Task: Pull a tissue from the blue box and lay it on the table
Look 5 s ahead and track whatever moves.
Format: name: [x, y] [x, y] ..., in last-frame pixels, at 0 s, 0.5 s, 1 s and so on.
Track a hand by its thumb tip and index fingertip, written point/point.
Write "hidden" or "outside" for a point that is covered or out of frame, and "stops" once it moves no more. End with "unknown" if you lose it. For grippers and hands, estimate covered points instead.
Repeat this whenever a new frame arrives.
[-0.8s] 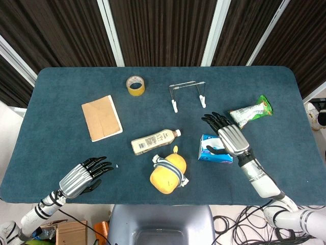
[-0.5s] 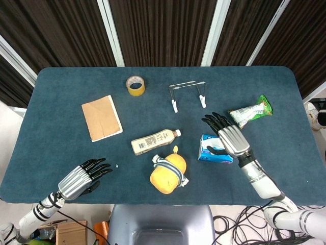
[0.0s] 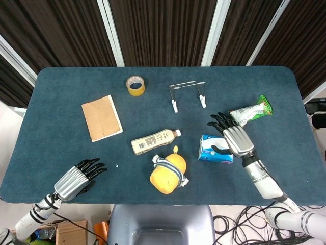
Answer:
white tissue: [217, 143] [217, 143] [217, 143] [217, 143] [217, 143] [217, 143] [224, 140] [249, 140] [271, 149] [261, 167] [253, 179]
left robot hand: [95, 182]/[107, 169] [64, 174]/[72, 158] [43, 168]/[47, 151] [42, 168]/[47, 150] [44, 168]/[48, 151] [45, 168]/[49, 151] stops
right robot hand: [212, 146]/[207, 124] [226, 150]/[221, 130] [232, 151]/[228, 134] [230, 149]/[227, 136] [230, 147]/[229, 140] [231, 145]/[231, 141] [237, 143]/[237, 139] [268, 145]/[269, 141] [289, 153]/[290, 149] [283, 157]/[287, 132] [275, 165]/[286, 135]

